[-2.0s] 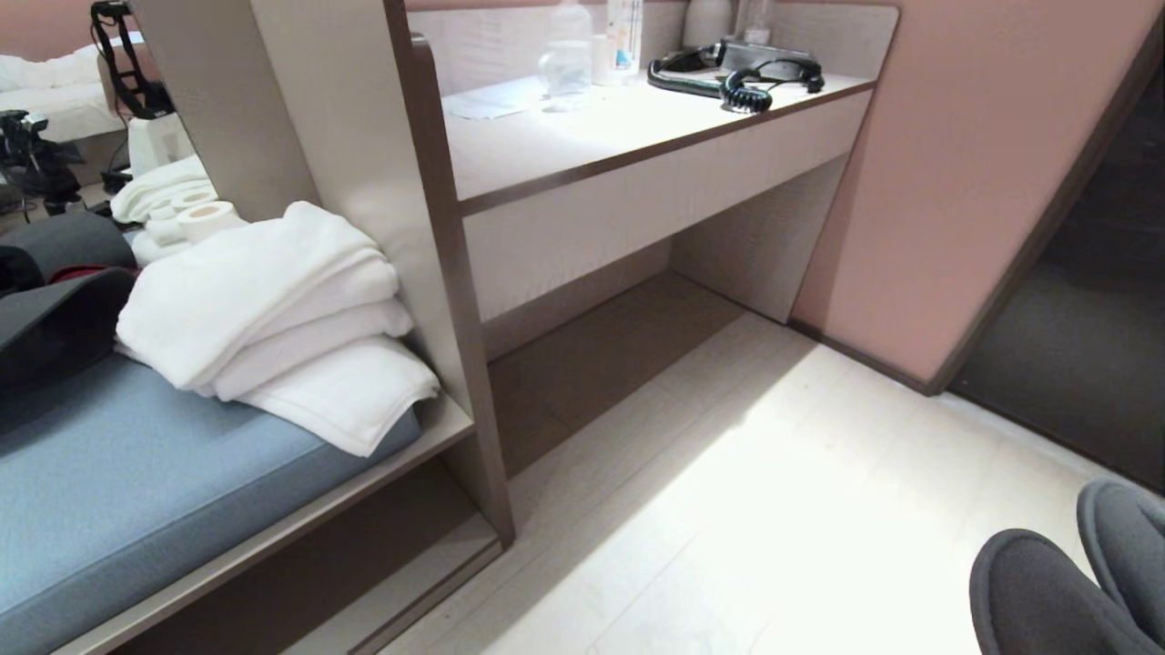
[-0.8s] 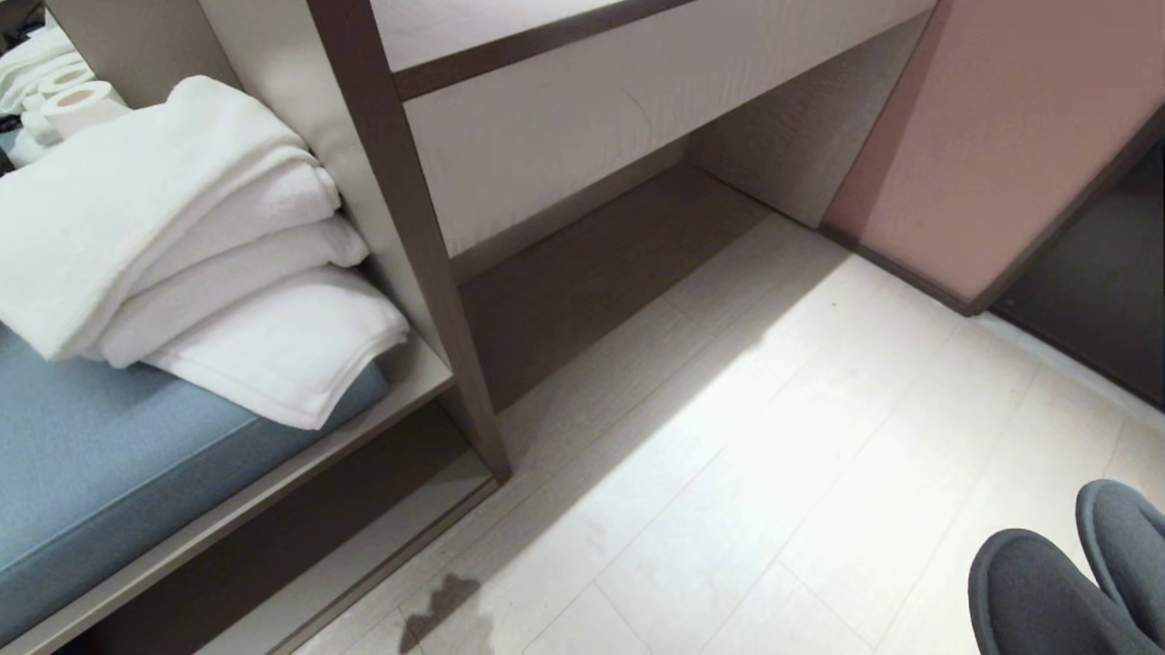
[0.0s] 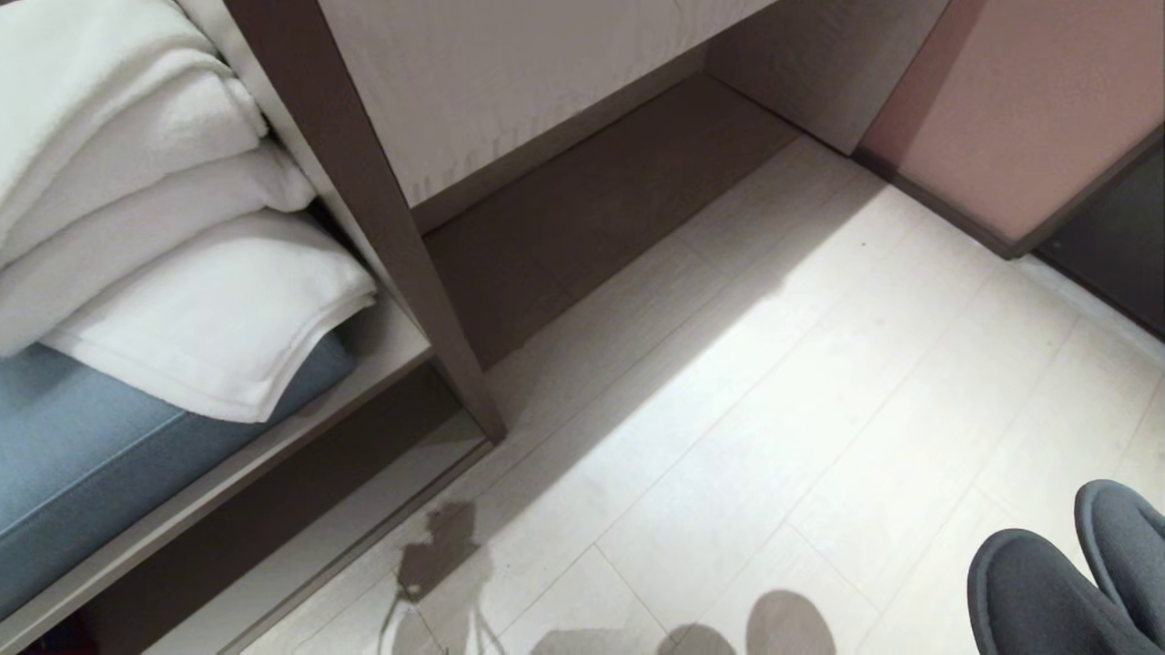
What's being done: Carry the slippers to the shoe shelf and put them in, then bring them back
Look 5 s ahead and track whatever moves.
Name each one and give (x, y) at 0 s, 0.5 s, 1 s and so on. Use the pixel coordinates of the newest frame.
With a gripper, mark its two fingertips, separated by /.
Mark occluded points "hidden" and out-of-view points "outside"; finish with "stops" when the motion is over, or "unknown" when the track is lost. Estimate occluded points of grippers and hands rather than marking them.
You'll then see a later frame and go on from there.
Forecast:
dark gray slipper: (1052, 610) (1052, 610) (1052, 610) (1052, 610) (1049, 611) (1095, 484) (969, 368) (825, 355) (706, 369) (706, 354) (703, 359)
dark gray slipper: (1129, 559) (1129, 559) (1129, 559) (1129, 559) (1127, 561) (1133, 404) (1014, 307) (863, 299) (733, 310) stops
robot's right gripper: outside outside outside outside outside outside (993, 312)/(997, 311) (783, 280)/(785, 279) (716, 324)/(718, 323) stops

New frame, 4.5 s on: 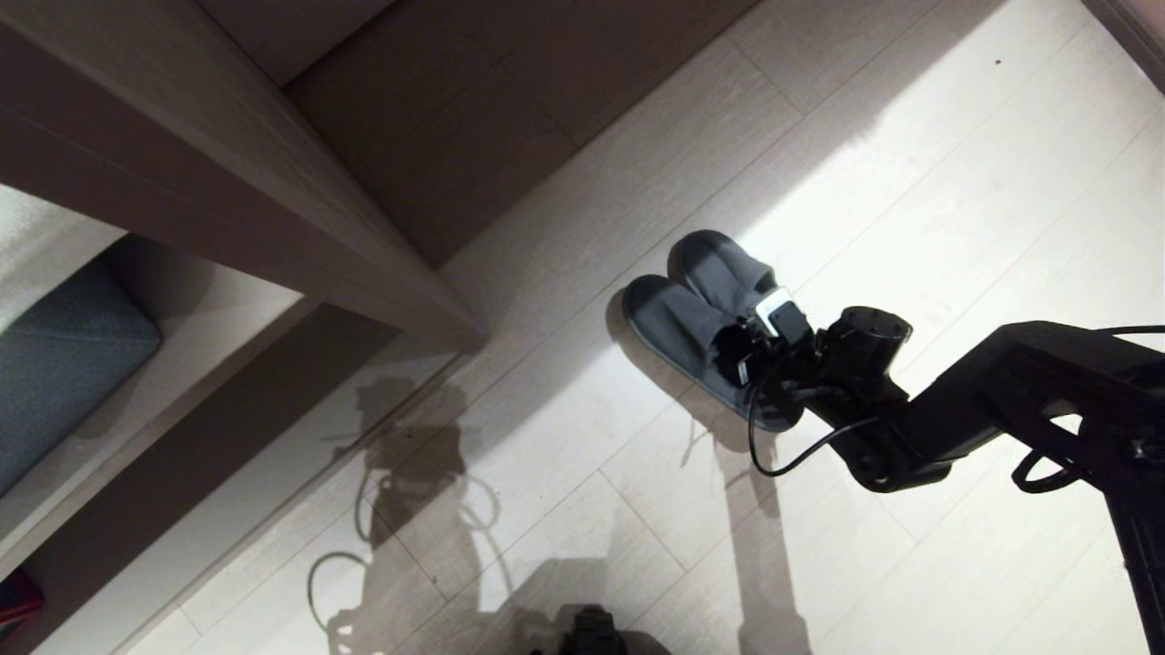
dark gray slipper: (706, 353) (703, 361) (701, 381) (701, 398) (727, 394) (746, 392) (735, 395) stops
robot's right gripper: (727, 313)/(729, 312) (721, 321)/(723, 320) (711, 343)/(734, 325) (706, 371)/(746, 338) (728, 399)/(776, 360) (751, 373)/(809, 337) (760, 408)/(816, 371) (765, 395)/(827, 367) (746, 409)/(785, 381) (714, 398)/(716, 397) (705, 399)/(707, 399)

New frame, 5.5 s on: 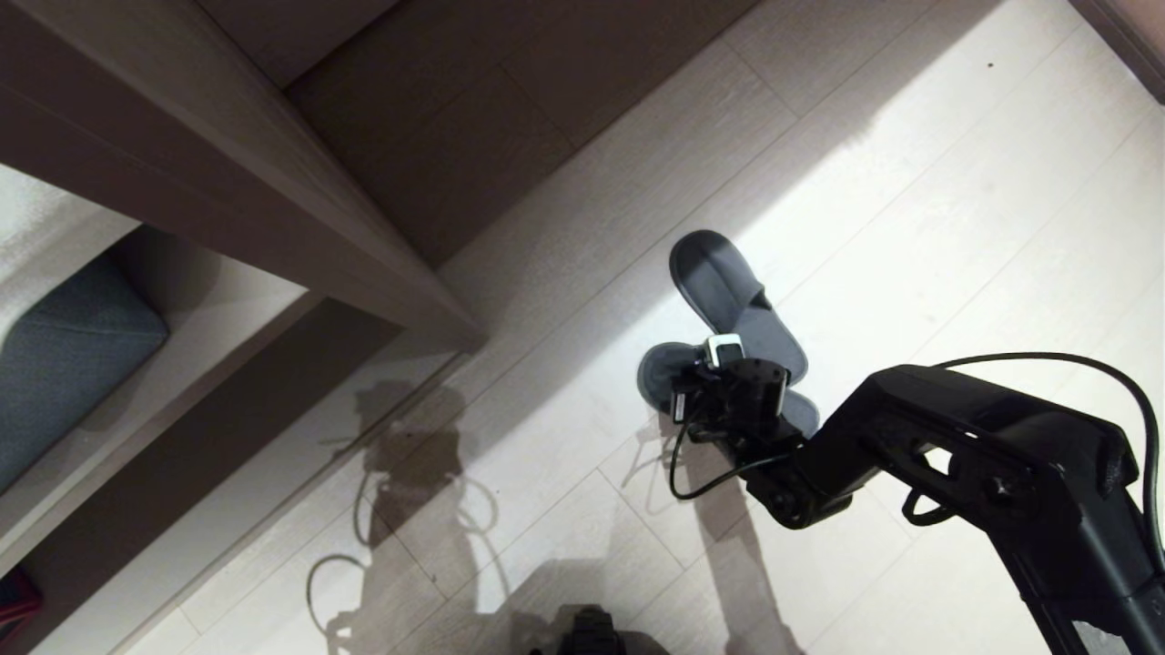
dark gray slipper: (728, 391) (726, 364) (743, 335) (744, 324) (737, 317) stops
dark gray slipper: (737, 309) (733, 280) (746, 253) (756, 241) stops
robot's right gripper: (699, 372)/(701, 372) (702, 342)/(703, 342) (731, 310)/(732, 310) (730, 294)/(732, 294) (733, 257)/(735, 257) (754, 313)/(756, 313) (797, 438)/(800, 438) (857, 467)/(860, 467) (839, 395)/(841, 395) (827, 397)/(828, 396) (834, 408)/(836, 408)

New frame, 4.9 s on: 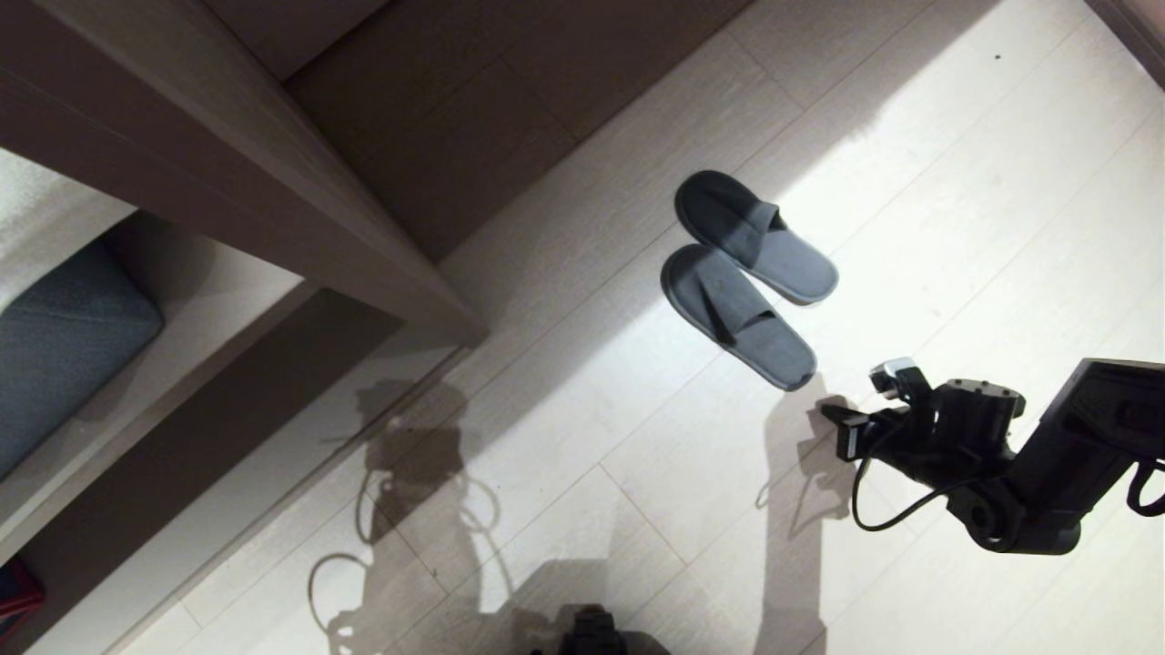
robot's right gripper: (832, 408)/(833, 407) (841, 400)/(843, 400) (830, 385)/(831, 385) (822, 367)/(824, 366) (813, 350)/(815, 350) (809, 338)/(811, 337) (821, 352)/(823, 352) (877, 324)/(880, 324) (1017, 314)/(1020, 314) outside outside

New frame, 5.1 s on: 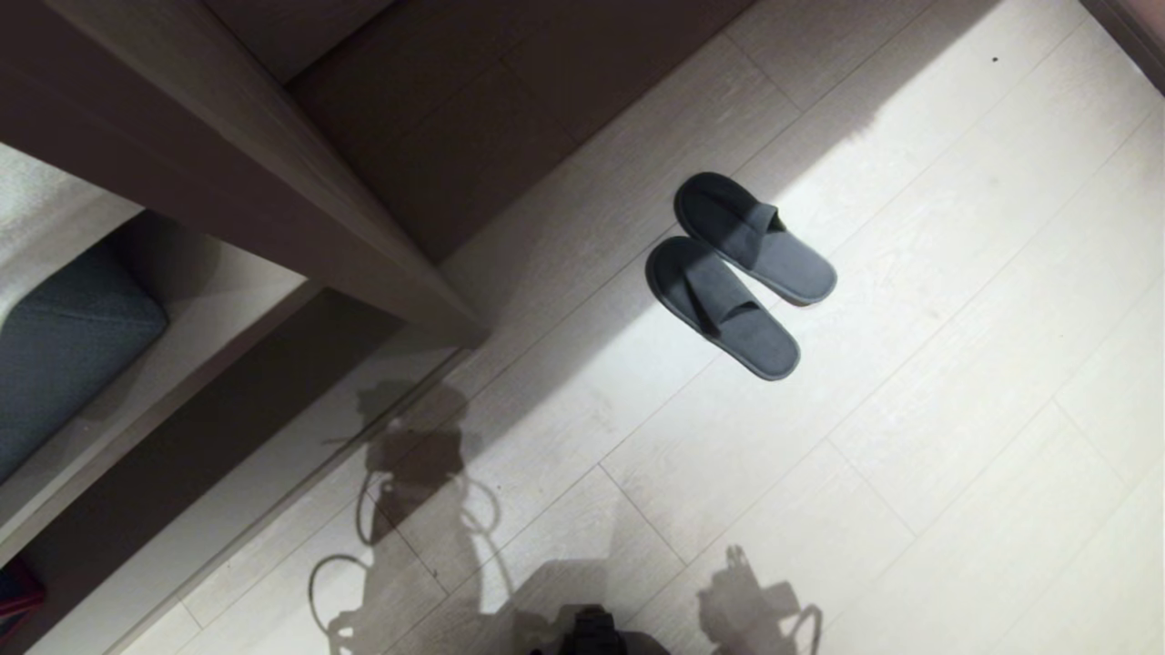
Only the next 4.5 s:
dark gray slipper: (723, 307) (723, 307) (723, 307) (723, 308) (718, 320) (706, 346) (697, 373) (690, 400) (684, 428) (680, 454)
dark gray slipper: (755, 238) (755, 238) (755, 238) (755, 239) (747, 253) (731, 286) (719, 318) (709, 349) (702, 379) (695, 408)

